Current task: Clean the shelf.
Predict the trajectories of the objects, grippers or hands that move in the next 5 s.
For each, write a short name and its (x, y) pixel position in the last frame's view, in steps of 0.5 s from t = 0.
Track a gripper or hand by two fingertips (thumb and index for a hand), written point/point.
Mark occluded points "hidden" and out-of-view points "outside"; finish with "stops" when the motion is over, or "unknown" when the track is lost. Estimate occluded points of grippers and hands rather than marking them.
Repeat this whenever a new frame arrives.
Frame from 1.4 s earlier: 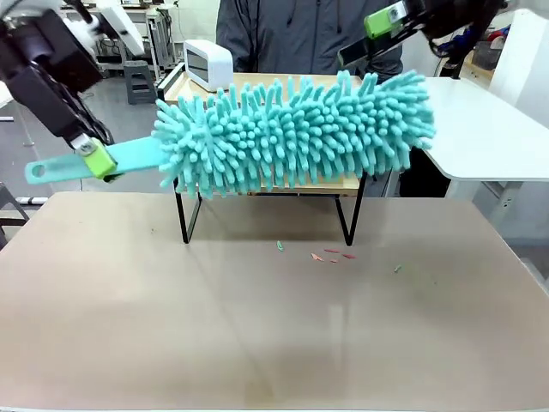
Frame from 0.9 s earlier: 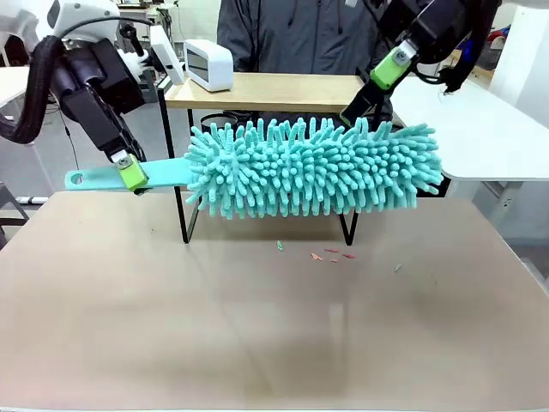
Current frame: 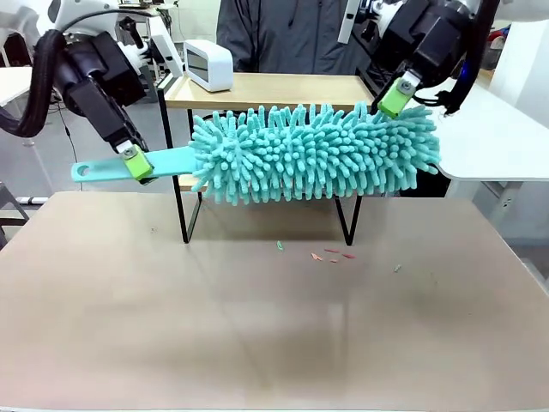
teal microfiber duster: (284, 156) (287, 155) (290, 153) (290, 151) (347, 113) (455, 59) (494, 124) (492, 176) (492, 170) (489, 167) (467, 137)
human hand on the right: outside outside outside outside outside outside (377, 197)/(383, 204) (409, 170)/(423, 176) (413, 151)/(429, 159) (412, 145)/(425, 154) (404, 135)/(413, 145)
robot's left gripper: (146, 177)/(150, 181) (151, 176)/(155, 180) (152, 175)/(156, 179) (138, 151)/(165, 174) (94, 72)/(118, 100) outside/(8, 41) (34, 37)/(27, 72) (25, 38)/(18, 71) (25, 38)/(19, 71) (25, 38)/(19, 71) (46, 51)/(44, 86)
robot's right gripper: (356, 149)/(383, 110) (364, 151)/(365, 149) (361, 154)/(369, 143) (363, 152)/(367, 146) (390, 137)/(395, 130) outside outside (508, 193)/(505, 185) (518, 185)/(516, 178) (527, 197)/(518, 161) (512, 177)/(509, 143)

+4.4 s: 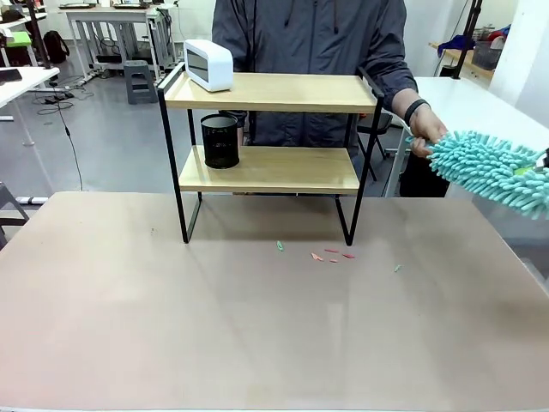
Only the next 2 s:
teal microfiber duster: (491, 169) (484, 159) (401, 50) (320, 41) (298, 43)
human hand on the right: (413, 146)/(426, 155) (411, 140)/(421, 149) (377, 113)/(380, 126) (324, 106)/(321, 115) (308, 108)/(303, 116)
robot's left gripper: (25, 38)/(19, 71) (33, 42)/(28, 76) (107, 114)/(113, 159) (112, 125)/(117, 172) (111, 123)/(116, 171)
robot's right gripper: (526, 196)/(517, 163) (517, 182)/(512, 154) (475, 158)/(486, 107) (457, 158)/(471, 107) (463, 156)/(477, 105)

